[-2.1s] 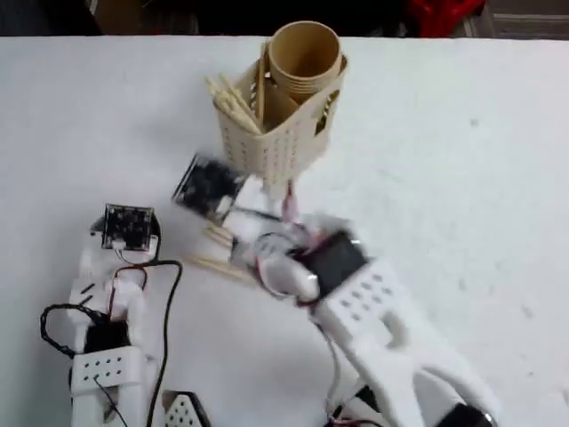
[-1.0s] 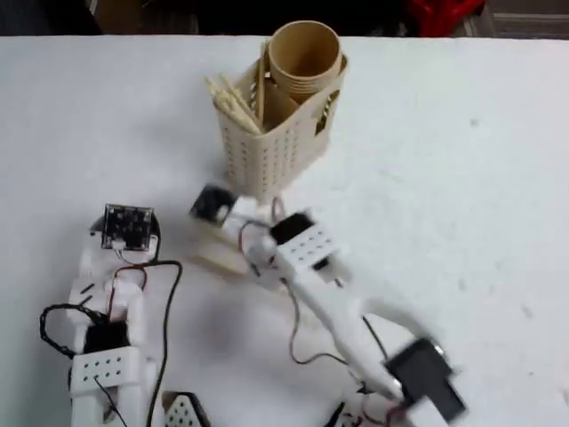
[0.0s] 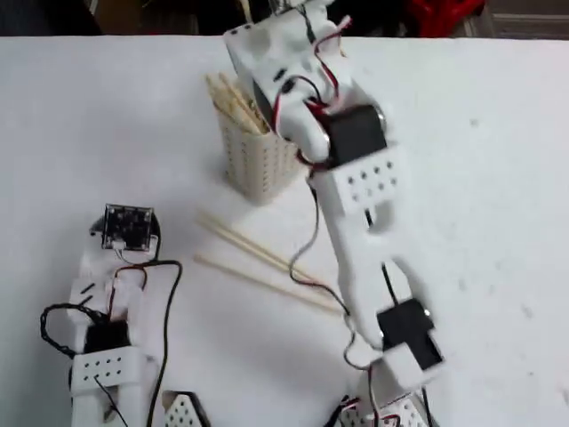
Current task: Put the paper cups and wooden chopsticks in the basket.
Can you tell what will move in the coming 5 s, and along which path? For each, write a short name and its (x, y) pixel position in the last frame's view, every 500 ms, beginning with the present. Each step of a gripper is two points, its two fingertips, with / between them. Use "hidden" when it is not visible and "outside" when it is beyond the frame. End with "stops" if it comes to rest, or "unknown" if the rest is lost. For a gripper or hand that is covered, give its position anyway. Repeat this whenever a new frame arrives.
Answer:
wooden chopstick: (263, 62) (257, 68) (252, 90) (243, 120) stops
wooden chopstick: (268, 285) (268, 285) (268, 285) (268, 285) (268, 285) (268, 285) (268, 285) (268, 285) (268, 285) (268, 283) (277, 254)
right gripper: (250, 37)/(259, 34) (247, 51)/(256, 48) (248, 116)/(261, 108) (240, 197)/(259, 181) (251, 252)/(266, 234) (258, 265)/(269, 250) (263, 259)/(272, 246) (263, 269)/(275, 253) (255, 285)/(265, 268) (252, 284)/(258, 272) (260, 249)/(266, 242)

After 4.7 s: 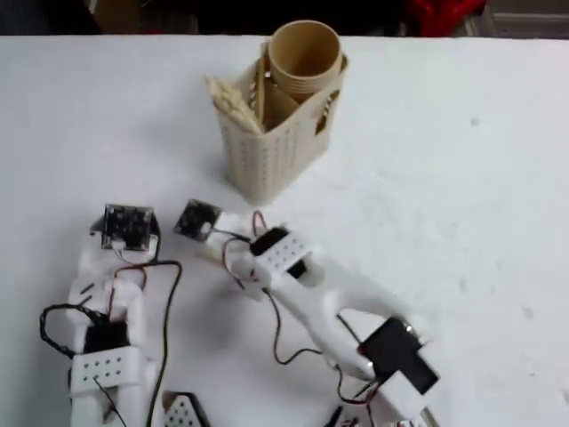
wooden chopstick: (268, 281) (283, 236) (265, 100) hidden hidden hidden (229, 78) (236, 79) (244, 75) (245, 60) (241, 86)
right gripper: (252, 279)/(256, 271) (266, 230)/(272, 222) (260, 102)/(269, 98) (250, 11)/(259, 6) (239, 37)/(248, 32) (229, 64)/(238, 58) (225, 80)/(234, 73) (230, 78)/(241, 72) (235, 67)/(245, 62) (231, 39)/(240, 35) (238, 61)/(259, 51)

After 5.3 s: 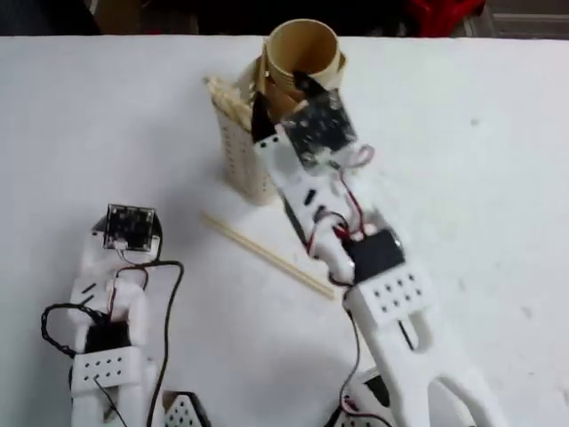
wooden chopstick: (266, 257) hidden hidden hidden (266, 257) (265, 257) (264, 257) (263, 256) (261, 247) stops
right gripper: (259, 92)/(296, 72) (248, 202)/(273, 181) (247, 275)/(263, 254) (256, 276)/(269, 256) (261, 263)/(270, 251) (263, 258)/(269, 250) (262, 259)/(267, 252) (261, 260)/(266, 253) (261, 253)/(267, 246) stops

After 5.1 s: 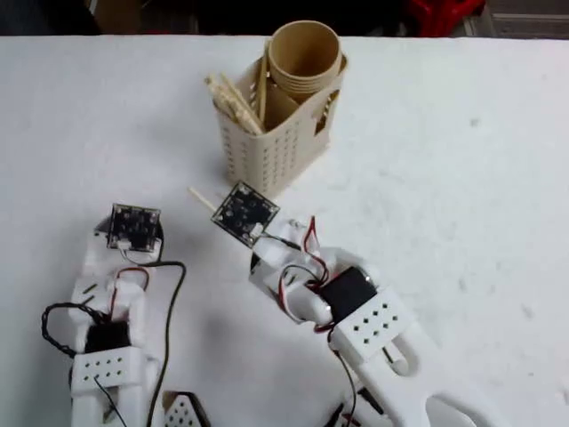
wooden chopstick: (260, 243) (260, 241) (246, 204) (278, 98) (276, 67) (264, 63) (253, 73) (247, 97) (242, 117) stops
wooden chopstick: hidden hidden hidden (280, 237) (280, 237) (280, 237) (280, 237) hidden hidden (280, 238) (276, 257)
right gripper: (261, 250)/(268, 244) (260, 247)/(266, 241) (246, 210)/(253, 204) (273, 99)/(284, 94) (259, 40)/(270, 36) (248, 36)/(258, 32) (248, 75)/(259, 69) (258, 173)/(272, 159) (269, 249)/(282, 231) (277, 243)/(283, 234) (275, 262)/(280, 254)

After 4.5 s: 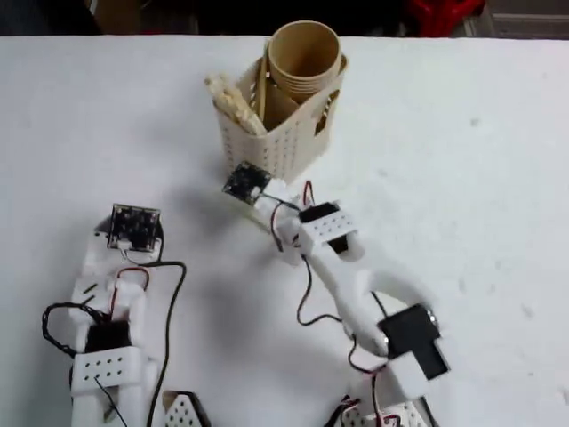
beige plastic basket: (278, 129) (278, 129) (278, 129) (278, 129) (279, 129) (281, 131) (283, 132) (295, 147) (308, 163) (318, 176) (318, 171)
stack of paper cups: (304, 66) (304, 66) (304, 66) (304, 66) (305, 67) (309, 69) (312, 72) (333, 126) (356, 184) (375, 234) (377, 227)
wooden chopstick: (243, 120) (243, 120) (243, 120) (243, 120) (243, 121) (246, 124) (248, 127) (262, 165) (277, 205) (290, 239) (289, 233)
wooden chopstick: (244, 118) (244, 118) (244, 118) (244, 118) (245, 119) (247, 122) (250, 125) (265, 163) (281, 203) (295, 238) (294, 232)
wooden chopstick: (242, 117) (242, 117) (242, 117) (242, 117) (243, 118) (245, 121) (248, 124) (263, 163) (279, 204) (293, 239) (293, 234)
wooden chopstick: (280, 237) (276, 256) (258, 220) (243, 79) (246, 72) (249, 97) (253, 122) (270, 161) (287, 201) (302, 236) (301, 230)
bundle of wooden chopsticks: (242, 114) (242, 114) (242, 114) (242, 114) (243, 115) (245, 118) (247, 121) (264, 162) (283, 206) (299, 244) (298, 238)
left gripper: (123, 219)/(135, 219) (123, 219)/(135, 219) (123, 219)/(135, 219) (123, 219)/(135, 219) (123, 219)/(135, 219) (123, 219)/(135, 219) (123, 219)/(135, 219) (124, 220)/(136, 220) (125, 221)/(136, 222) (127, 228)/(139, 229) (132, 245)/(143, 246)
right gripper: (277, 242)/(284, 233) (276, 261)/(281, 253) (265, 236)/(272, 229) (244, 95)/(255, 89) (229, 44)/(241, 38) (245, 70)/(260, 61) (261, 96)/(280, 85) (288, 147)/(305, 137) (316, 199)/(331, 191) (339, 246)/(353, 238) (338, 241)/(355, 230)

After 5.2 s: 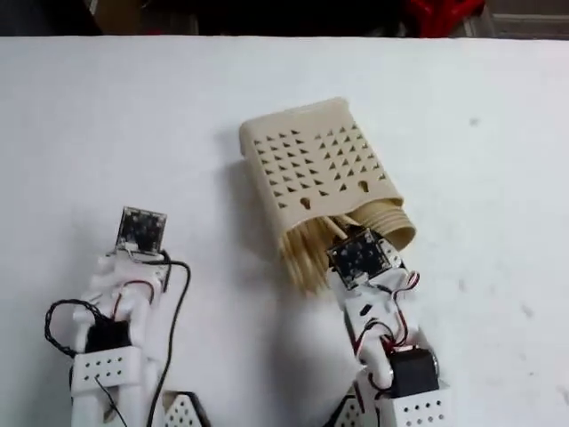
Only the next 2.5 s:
beige plastic basket: (317, 168) (312, 167) (305, 173) stops
stack of paper cups: (378, 223) (364, 230) (346, 244) stops
wooden chopstick: (288, 230) (278, 228) (272, 233) stops
wooden chopstick: (293, 230) (284, 227) (279, 232) stops
wooden chopstick: (293, 231) (283, 231) (278, 249) stops
bundle of wooden chopsticks: (298, 235) (290, 233) (284, 239) stops
right gripper: (337, 238)/(356, 226) (333, 249)/(367, 216) (341, 258)/(366, 238) (373, 270)/(384, 266) (401, 283)/(411, 282) (405, 288)/(415, 287)

